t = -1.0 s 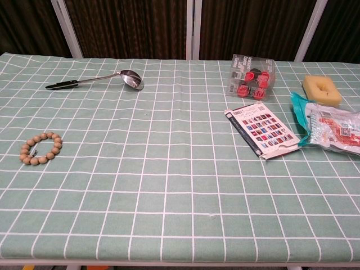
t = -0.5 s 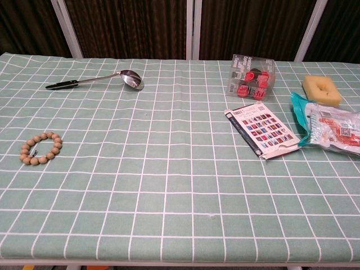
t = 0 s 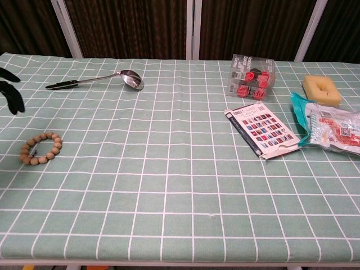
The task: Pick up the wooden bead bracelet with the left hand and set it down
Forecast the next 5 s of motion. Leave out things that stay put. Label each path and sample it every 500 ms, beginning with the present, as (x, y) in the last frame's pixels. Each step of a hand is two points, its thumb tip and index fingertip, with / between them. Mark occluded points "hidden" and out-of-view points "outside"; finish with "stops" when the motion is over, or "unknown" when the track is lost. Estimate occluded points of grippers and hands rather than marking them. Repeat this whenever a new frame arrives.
wooden bead bracelet: (41, 148) (41, 148) (41, 148) (41, 147) (43, 144) (47, 132) (49, 99) (53, 100) (58, 114) (61, 120) (58, 121)
left robot hand: (0, 141)/(22, 111) (31, 172)/(49, 147) (31, 166)/(42, 153) (32, 164)/(39, 155) (36, 156)/(40, 150) (38, 126)/(43, 124) (26, 71)/(47, 86) (30, 67)/(53, 87) (42, 80)/(57, 104) (52, 96)/(60, 110) (54, 100)/(58, 111)

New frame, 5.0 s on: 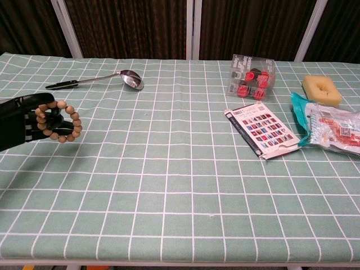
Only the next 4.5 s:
wooden bead bracelet: (58, 121) (57, 121) (64, 118) (62, 117) (63, 118) (67, 117) (63, 97) (60, 97) (80, 133) (80, 133)
left robot hand: (54, 100)/(58, 111) (49, 98)/(56, 110) (47, 103)/(61, 107) (37, 88)/(60, 108) (51, 100)/(62, 109) (55, 100)/(64, 107) (53, 86)/(69, 87) (48, 83)/(65, 88) outside outside

